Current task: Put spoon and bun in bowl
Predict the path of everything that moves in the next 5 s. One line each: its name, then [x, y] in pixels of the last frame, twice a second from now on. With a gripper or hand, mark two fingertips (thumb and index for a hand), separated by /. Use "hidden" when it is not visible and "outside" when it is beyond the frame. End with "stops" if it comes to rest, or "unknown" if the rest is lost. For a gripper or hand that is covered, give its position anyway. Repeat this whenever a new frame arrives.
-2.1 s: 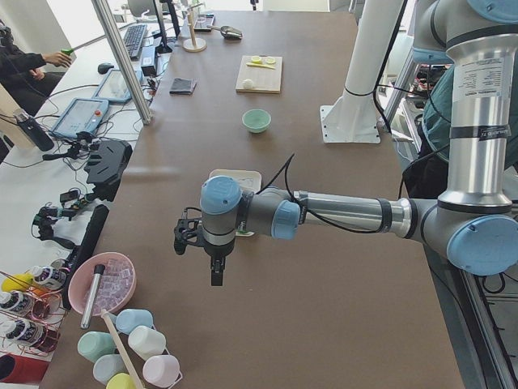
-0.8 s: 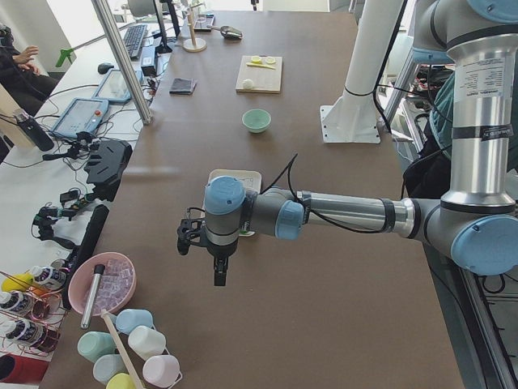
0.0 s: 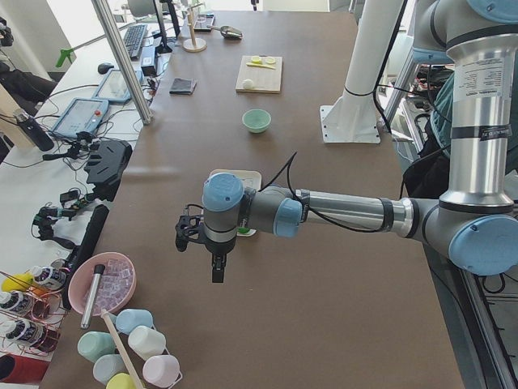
hand on the left: outside outside outside outside [65, 57]/[72, 62] [68, 56]/[75, 60] [73, 54]/[81, 58] [79, 53]/[86, 55] [82, 55]/[89, 58] stops
hand on the right: outside outside outside outside [70, 47]/[79, 49] outside outside outside outside [47, 59]/[48, 59] [43, 22]/[37, 9]
robot's left gripper: [218, 279]/[220, 250] [218, 278]/[221, 250] [210, 256]/[215, 228] [204, 214]/[215, 191] [209, 188]/[221, 169] [223, 181]/[236, 166] [223, 184]/[236, 170] [225, 189]/[238, 175] [227, 191]/[238, 178] [230, 189]/[236, 182] [233, 188]/[237, 184]
robot's right gripper: [254, 12]/[256, 5] [254, 12]/[256, 5] [250, 11]/[251, 4] [246, 14]/[245, 8] [246, 17]/[245, 11] [247, 21]/[245, 16] [247, 26]/[244, 21] [248, 27]/[245, 22] [249, 28]/[245, 23] [250, 31]/[246, 27] [250, 34]/[246, 30]

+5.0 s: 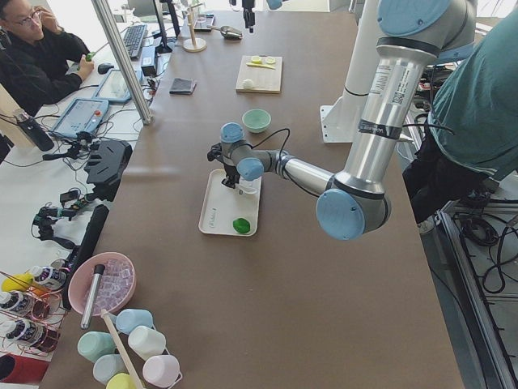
white spoon: [242, 188] [234, 178] [225, 168] [224, 156] [230, 140] [236, 125] [243, 113] hidden hidden hidden [252, 119]
hand on the right: [43, 22]/[36, 9] [45, 26]/[40, 16] [47, 30]/[43, 23] [49, 31]/[45, 25] [49, 29]/[46, 22] [49, 27]/[47, 19] [50, 32]/[43, 32] [51, 32]/[42, 38] [51, 29]/[44, 33] [49, 27]/[43, 25] [47, 25]/[42, 16]
robot's left gripper: [233, 188]/[237, 184] [230, 179]/[232, 176] [213, 164]/[215, 161] [205, 156]/[208, 153] [211, 138]/[213, 135] [221, 126]/[223, 123] [229, 114]/[230, 111] [236, 112]/[237, 109] [243, 115]/[244, 112] [245, 114]/[246, 110] [228, 120]/[235, 105]
robot's right gripper: [250, 34]/[246, 30] [249, 40]/[245, 36] [246, 63]/[245, 57] [246, 83]/[244, 75] [246, 88]/[245, 80] [246, 86]/[246, 83] [243, 78]/[243, 76] [239, 74]/[239, 73] [238, 72]/[238, 72] [238, 72]/[238, 71] [239, 77]/[239, 76]

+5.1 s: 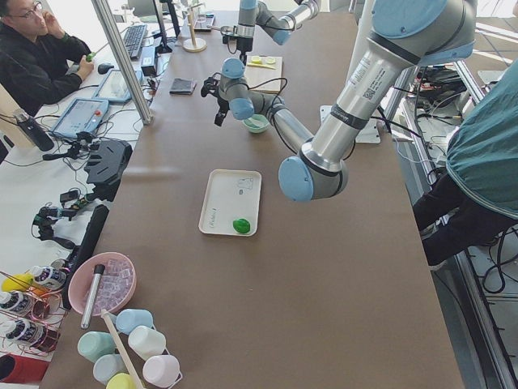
white bun: hidden [248, 103] [250, 107] [254, 112] [253, 123] stops
robot's left gripper: [219, 125]/[227, 110] [189, 147]/[199, 132] [181, 162]/[191, 147] [181, 199]/[192, 182] [177, 217]/[190, 199] [177, 229]/[188, 207] [184, 256]/[198, 231] [205, 278]/[216, 251] [218, 284]/[227, 256] [219, 282]/[225, 253] [222, 278]/[226, 250]
robot's right gripper: [240, 80]/[240, 79] [242, 95]/[242, 94] [249, 108]/[249, 108] [252, 112]/[252, 111] [249, 97]/[248, 92] [235, 60]/[235, 55] [233, 25]/[233, 18] [249, 6]/outside [258, 2]/outside stops

